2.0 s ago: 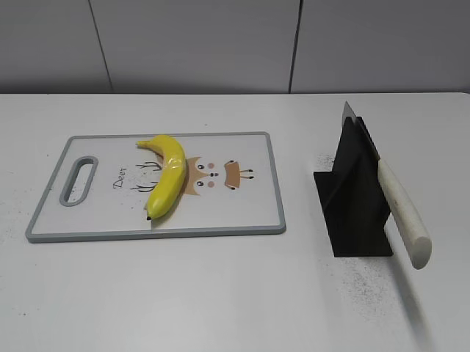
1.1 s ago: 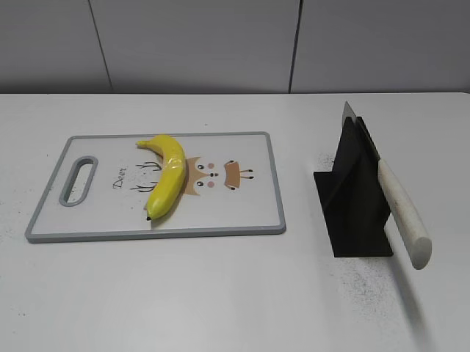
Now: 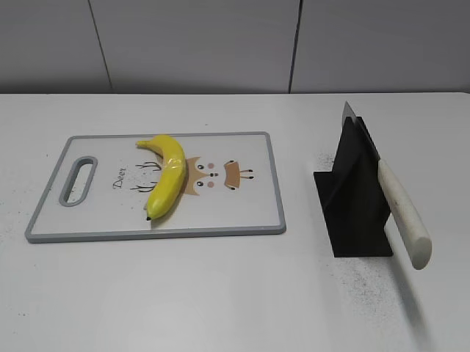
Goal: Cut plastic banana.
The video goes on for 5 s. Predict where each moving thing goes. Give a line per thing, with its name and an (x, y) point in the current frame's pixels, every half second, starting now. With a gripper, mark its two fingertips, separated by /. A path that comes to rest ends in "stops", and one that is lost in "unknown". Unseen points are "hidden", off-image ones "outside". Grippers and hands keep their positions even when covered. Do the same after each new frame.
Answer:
kitchen knife with white handle: (383, 182) (383, 182) (383, 182) (383, 182) (383, 182) (383, 182) (384, 182) (390, 164) (401, 131) (404, 89) (380, 40)
robot's right gripper: outside outside outside (446, 188)/outside (379, 203)/(432, 195) (369, 226)/(414, 224) (386, 227)/(400, 226) (391, 211)/(406, 211) (407, 181)/(423, 181) (409, 111)/(426, 111) (393, 55)/(407, 51)

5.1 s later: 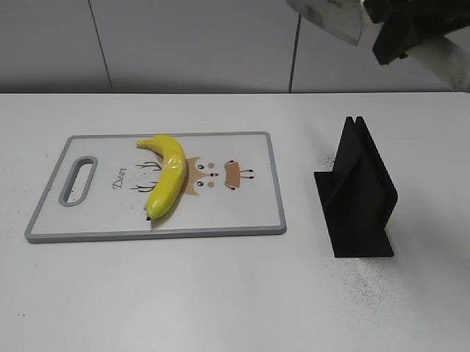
kitchen knife with white handle: (376, 32) (312, 35) (253, 54) (195, 73) (182, 79) (182, 83) (185, 86) (189, 90) (188, 103) (192, 152) (192, 152)
robot's left gripper: outside outside outside (79, 15)/(83, 54) (131, 63)/(131, 95) (130, 70)/(130, 86) (132, 84)/(132, 99) (134, 84)/(134, 93) (137, 108)/(137, 108) (153, 157)/(153, 158) (153, 157)/(153, 158)
robot's right gripper: (384, 52)/(398, 48) (336, 56)/(345, 49) (291, 64)/(296, 57) (250, 86)/(251, 78) (233, 90)/(233, 82) (234, 97)/(233, 89) (237, 96)/(236, 88) (239, 100)/(239, 92) (236, 110)/(235, 103) (245, 167)/(245, 161) (245, 167)/(245, 161)

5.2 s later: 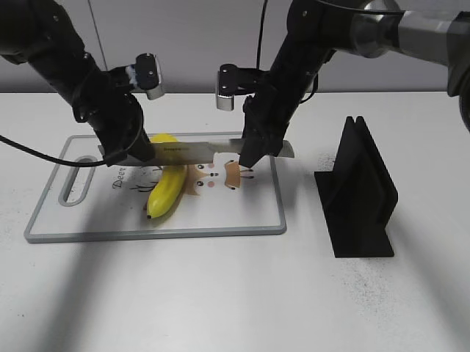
kitchen knife with white handle: (192, 152) (192, 103) (190, 89) (195, 96) (219, 62) (244, 50) (272, 58) (310, 104) (351, 131) (391, 124) (408, 123)
robot's left gripper: (153, 155)/(153, 155) (139, 102)/(139, 103) (135, 89)/(135, 90) (136, 58)/(140, 94) (39, 13)/(76, 26) outside outside outside outside outside outside
robot's right gripper: (246, 164)/(245, 157) (245, 116)/(245, 109) (245, 103)/(245, 96) (251, 106)/(251, 98) (254, 82)/(260, 77) (259, 53)/(268, 52) (278, 76)/(289, 76) (315, 123)/(327, 122) (355, 156)/(367, 155) (402, 145)/(417, 145) (414, 147)/(431, 148)

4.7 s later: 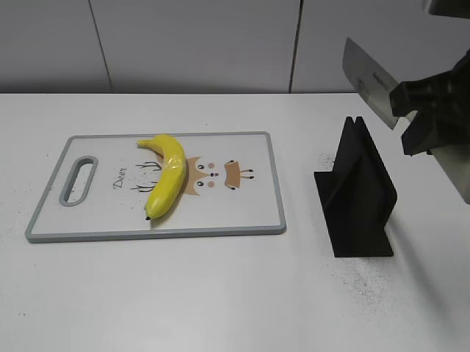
kitchen knife with white handle: (408, 122) (408, 124) (407, 127) (399, 146) (388, 170) (383, 181) stops
robot's right gripper: (411, 142)/(427, 142) (416, 150)/(432, 151) (415, 146)/(431, 147) (391, 181)/(405, 182) (389, 192)/(404, 192) (360, 182)/(418, 183) (394, 100)/(451, 84) outside outside outside outside

